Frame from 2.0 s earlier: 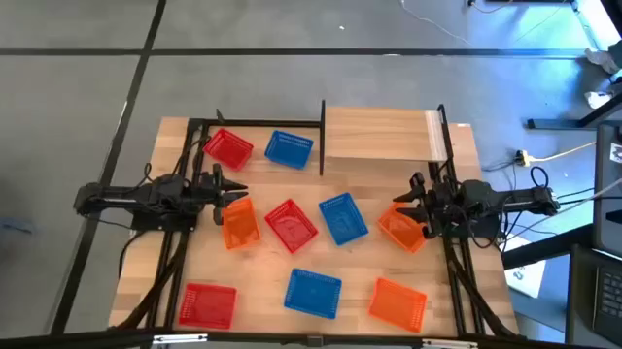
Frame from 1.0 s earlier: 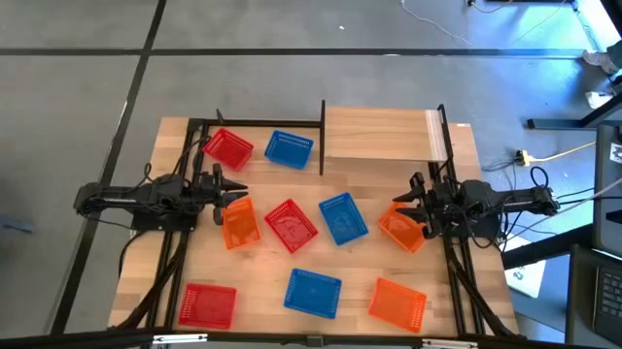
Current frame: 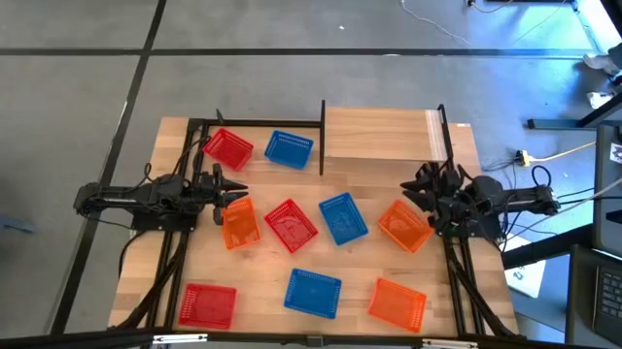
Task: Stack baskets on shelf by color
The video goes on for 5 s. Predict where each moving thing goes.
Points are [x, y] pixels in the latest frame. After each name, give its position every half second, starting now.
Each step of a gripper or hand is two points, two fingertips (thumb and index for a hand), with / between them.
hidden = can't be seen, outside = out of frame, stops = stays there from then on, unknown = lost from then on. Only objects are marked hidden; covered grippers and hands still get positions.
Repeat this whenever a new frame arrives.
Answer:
robot's right gripper: [403, 191]/[401, 184] [394, 179]/[394, 179] [397, 185]/[397, 185] [403, 222]/[404, 221] [392, 223]/[394, 221] [390, 228]/[392, 226] [387, 225]/[388, 224] [386, 227]/[390, 222] [387, 238]/[392, 232] stops

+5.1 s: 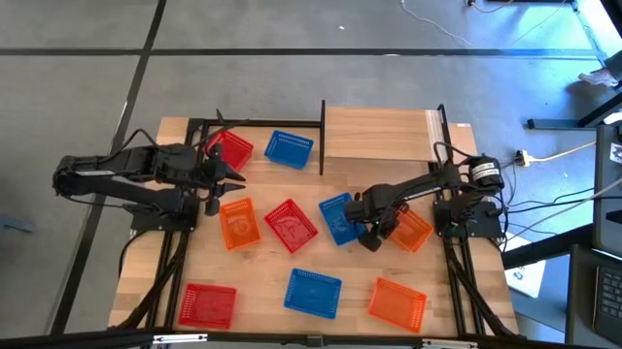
orange plastic basket: [406, 227] [412, 216] [401, 167] [420, 136] [430, 139] [425, 134] stops
robot's right gripper: [387, 235]/[387, 235] [391, 217]/[391, 217] [382, 158]/[382, 158] [402, 128]/[402, 128] [411, 132]/[411, 132] [404, 126]/[409, 126] [401, 115]/[406, 115] [376, 150]/[378, 145] [360, 209]/[360, 203] [353, 230]/[352, 225] [357, 241]/[355, 236]

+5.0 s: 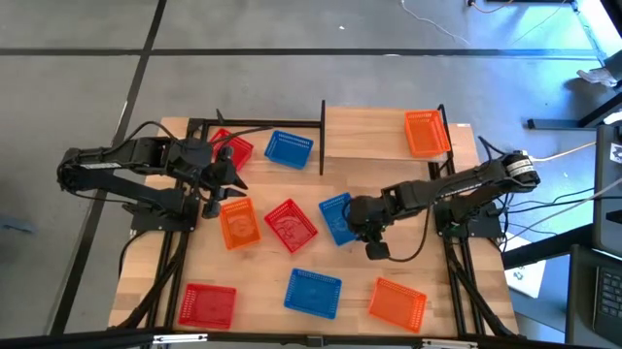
blue plastic basket: [343, 218] [343, 218] [343, 218] [341, 206] [350, 182] [369, 142] [376, 129] [383, 133] stops
robot's left gripper: [248, 190]/[247, 195] [248, 188]/[248, 194] [248, 188]/[248, 194] [248, 188]/[248, 194] [248, 188]/[247, 194] [250, 183]/[250, 188] [251, 173]/[251, 178] [251, 173]/[251, 178] [251, 173]/[251, 178] [252, 175]/[253, 179] [266, 197]/[270, 200]
robot's right gripper: [357, 241]/[355, 236] [359, 242]/[357, 237] [358, 240]/[357, 235] [343, 231]/[343, 231] [358, 210]/[358, 209] [378, 164]/[378, 164] [387, 154]/[387, 154] [388, 157]/[388, 156] [392, 152]/[392, 147] [384, 148]/[384, 143] [376, 150]/[376, 143]

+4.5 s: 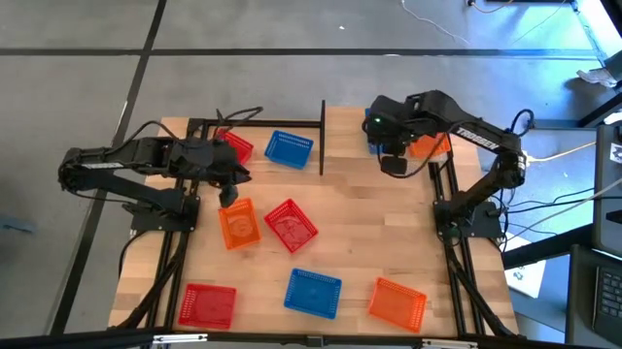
red plastic basket: [291, 225] [291, 225] [291, 225] [290, 226] [292, 213] [298, 180] [304, 147] [320, 135] [338, 127] [337, 124] [346, 127]
human hand: outside outside outside outside outside outside outside outside [290, 334]/[297, 324] [294, 326]/[301, 313] [297, 323]/[302, 309]
robot's left gripper: [252, 175]/[253, 179] [266, 197]/[270, 200] [271, 209]/[275, 212] [274, 208]/[277, 211] [277, 214]/[277, 215] [271, 191]/[271, 191] [292, 126]/[292, 126] [325, 105]/[325, 105] [335, 108]/[335, 108] stops

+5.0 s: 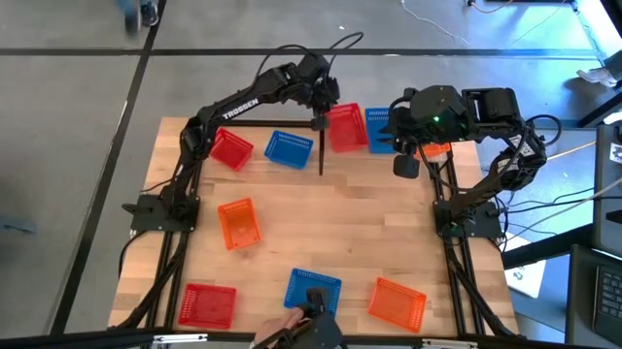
orange plastic basket: [398, 304] [398, 304] [398, 304] [398, 304] [398, 304] [399, 304] [403, 303] [399, 307] [399, 304] [388, 275] [402, 200]
robot's left gripper: [334, 104]/[334, 107] [321, 108]/[322, 111] [295, 142]/[295, 146] [269, 176]/[268, 180] [263, 198]/[262, 202] [263, 198]/[262, 202] [263, 198]/[262, 202] [263, 198]/[262, 202] [263, 198]/[262, 202] [267, 183]/[266, 187] [266, 180]/[266, 184]
robot's right gripper: [378, 141]/[379, 134] [379, 142]/[380, 135] [397, 177]/[396, 170] [404, 260]/[404, 254] [398, 289]/[399, 284] [395, 289]/[396, 284] [397, 286]/[398, 281] [395, 289]/[395, 284] [393, 285]/[393, 283] [388, 255]/[388, 255] [408, 183]/[408, 183]

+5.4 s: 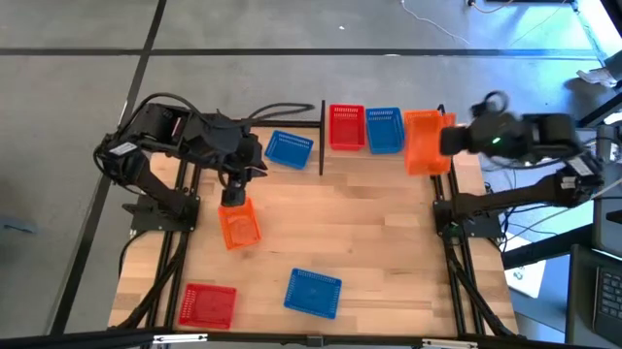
orange plastic basket: [429, 144] [435, 112] [420, 103] [431, 119] [433, 120] [431, 126] [429, 136] stops
robot's left gripper: [268, 170]/[267, 174] [270, 157]/[270, 161] stops
robot's right gripper: [443, 134]/[443, 134] [451, 99]/[451, 99] [433, 90]/[433, 90] [446, 110]/[446, 110] [449, 110]/[449, 110] [446, 111]/[446, 111] [443, 125]/[443, 125] [441, 123]/[445, 123] [444, 114]/[450, 113] [444, 120]/[444, 120] [438, 127]/[438, 127]

